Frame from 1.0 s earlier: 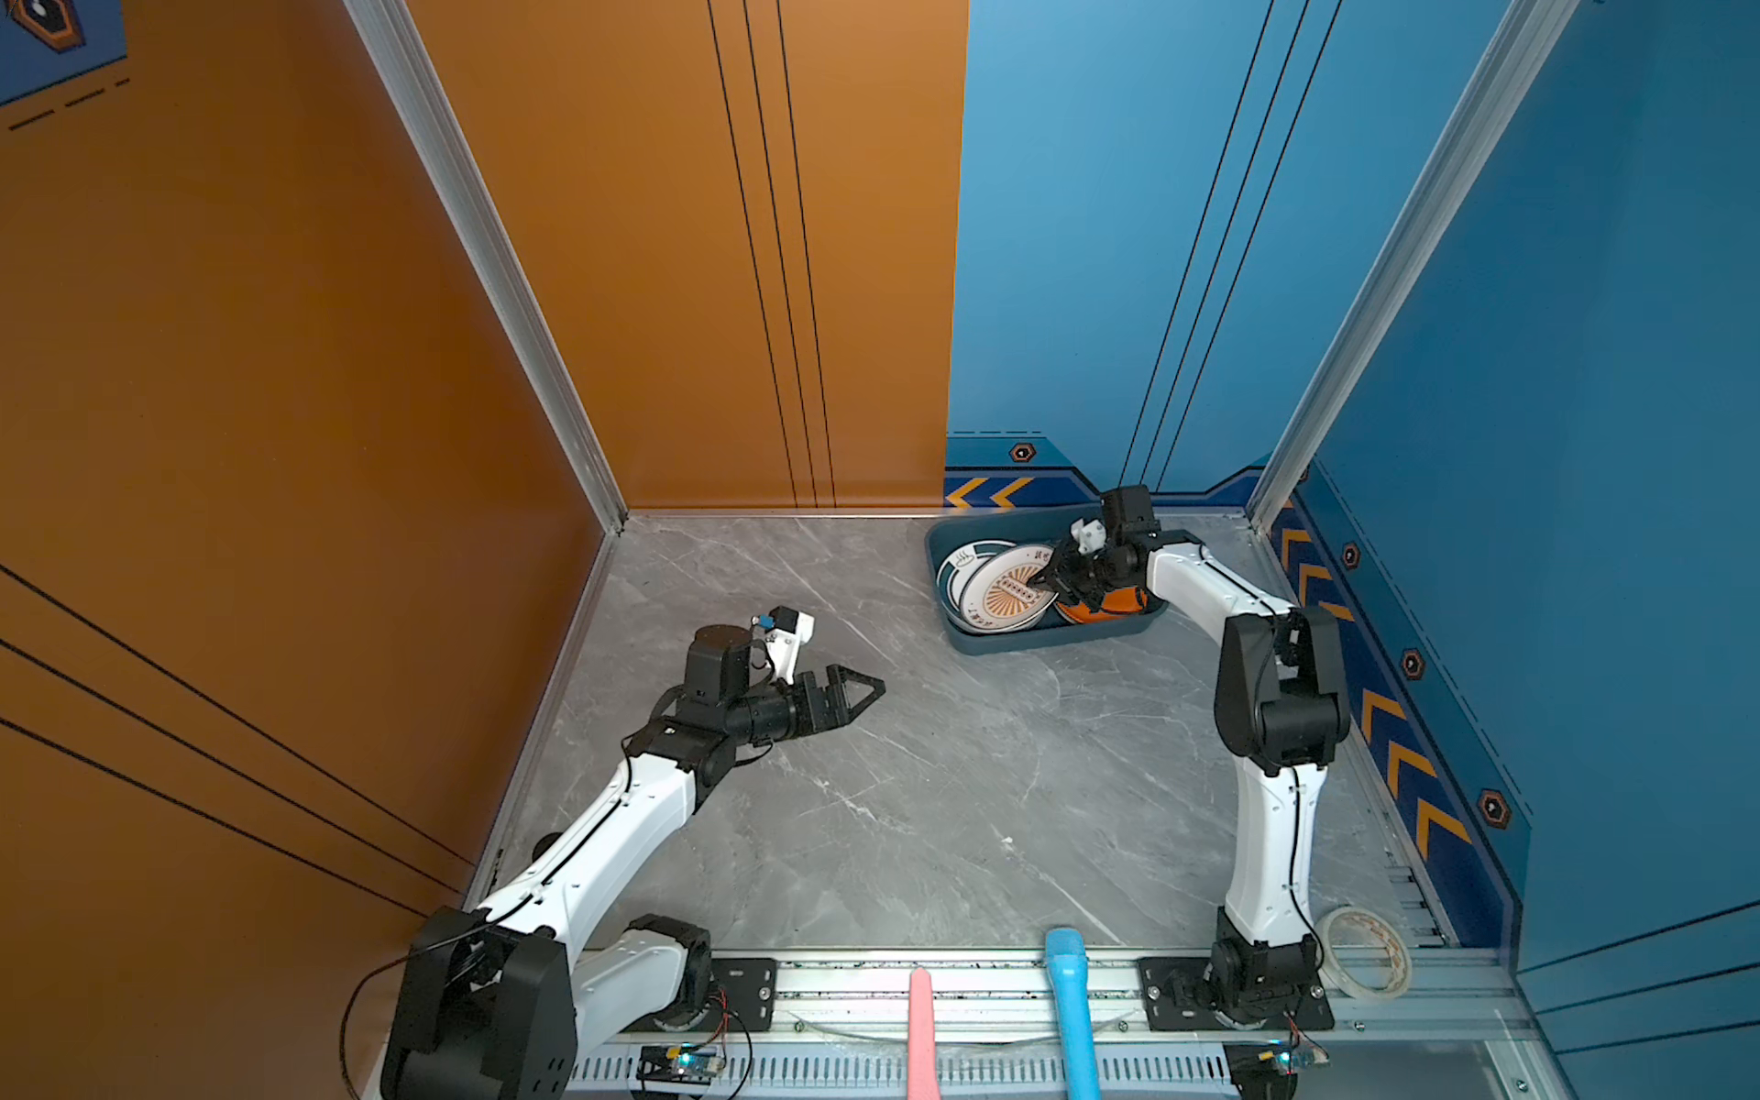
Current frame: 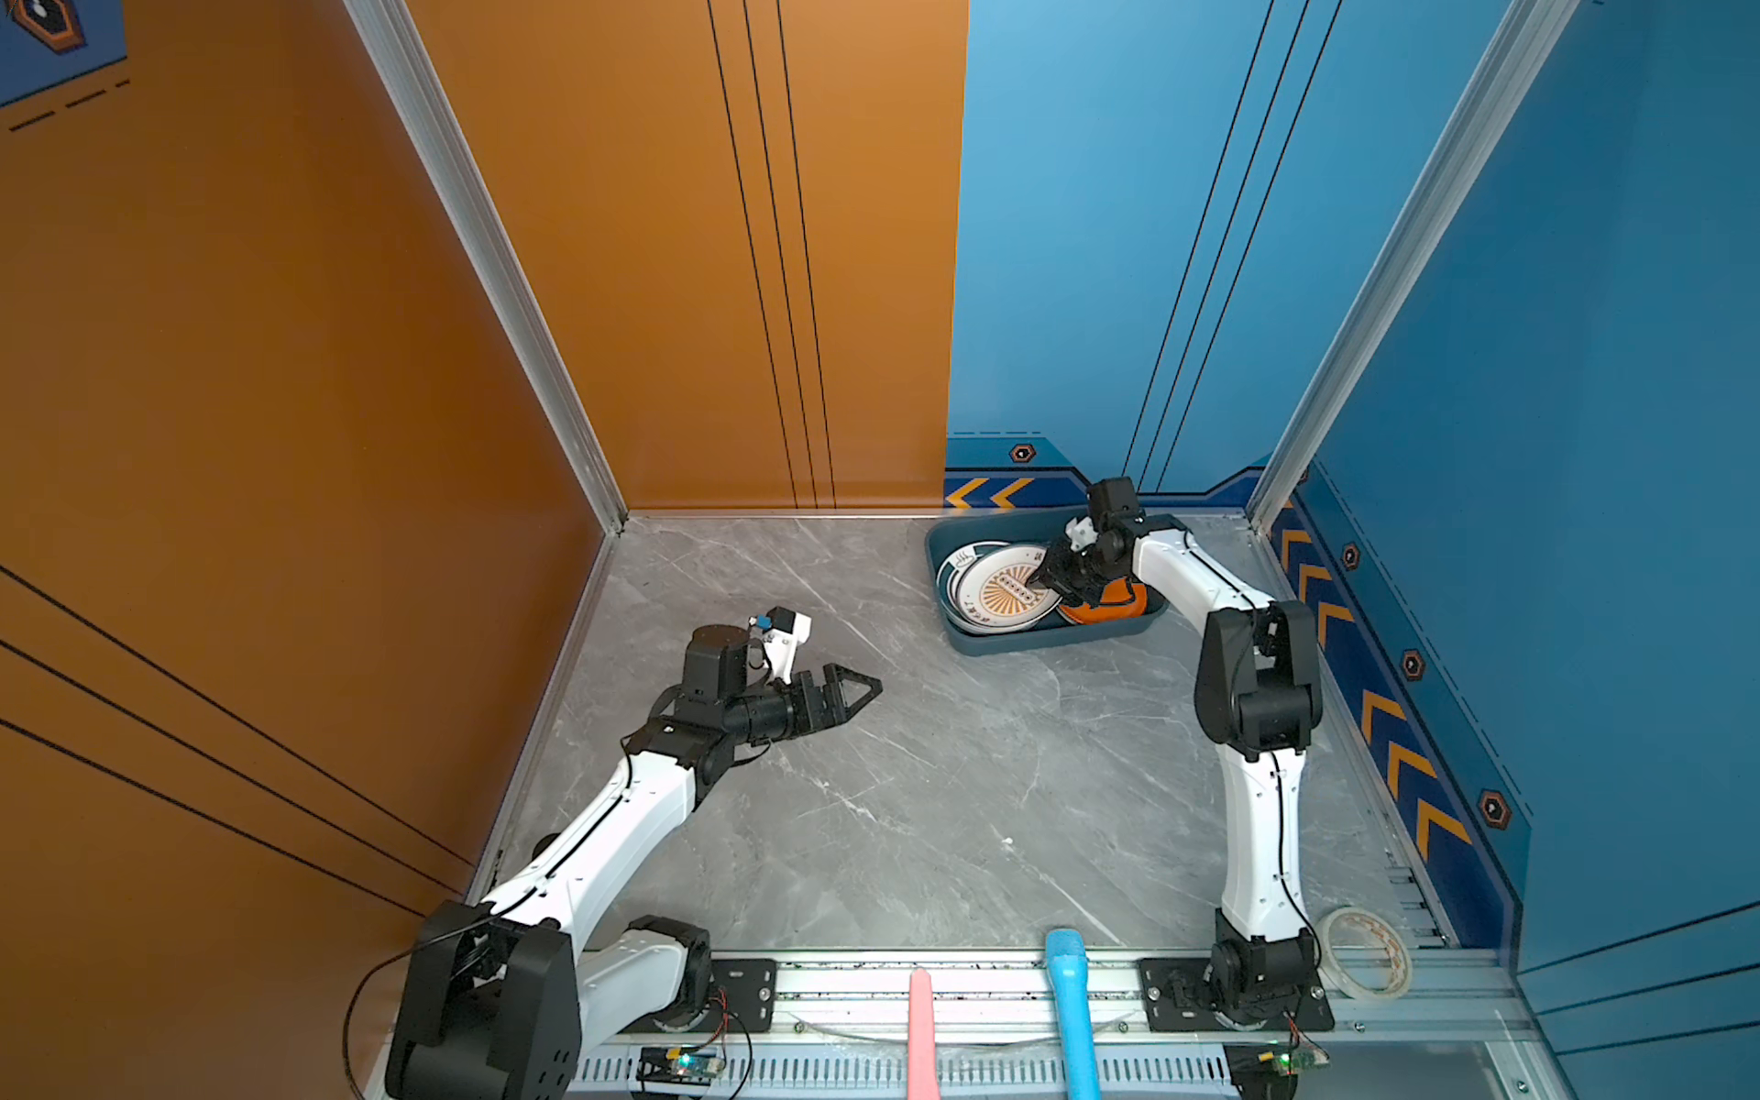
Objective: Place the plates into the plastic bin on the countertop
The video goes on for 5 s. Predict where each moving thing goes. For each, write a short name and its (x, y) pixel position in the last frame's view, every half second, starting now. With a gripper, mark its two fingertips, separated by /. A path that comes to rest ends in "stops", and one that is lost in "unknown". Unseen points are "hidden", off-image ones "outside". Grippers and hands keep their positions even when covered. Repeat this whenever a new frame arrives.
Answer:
robot's left gripper: (840, 701)/(879, 687) (840, 700)/(879, 686) (840, 700)/(879, 686) (840, 701)/(879, 687) (840, 700)/(879, 686) (840, 700)/(879, 686) (839, 700)/(878, 686) (813, 699)/(862, 685) (694, 688)/(764, 677) (670, 689)/(738, 676) (689, 675)/(755, 672)
robot's right gripper: (1027, 583)/(1040, 593) (1027, 585)/(1047, 597) (1031, 587)/(1053, 598) (1036, 588)/(1059, 598) (1032, 591)/(1055, 601) (1019, 582)/(1043, 592) (1020, 587)/(1043, 596) (1055, 577)/(1086, 586) (1148, 642)/(1189, 653) (1176, 660)/(1222, 671) (1170, 658)/(1223, 671)

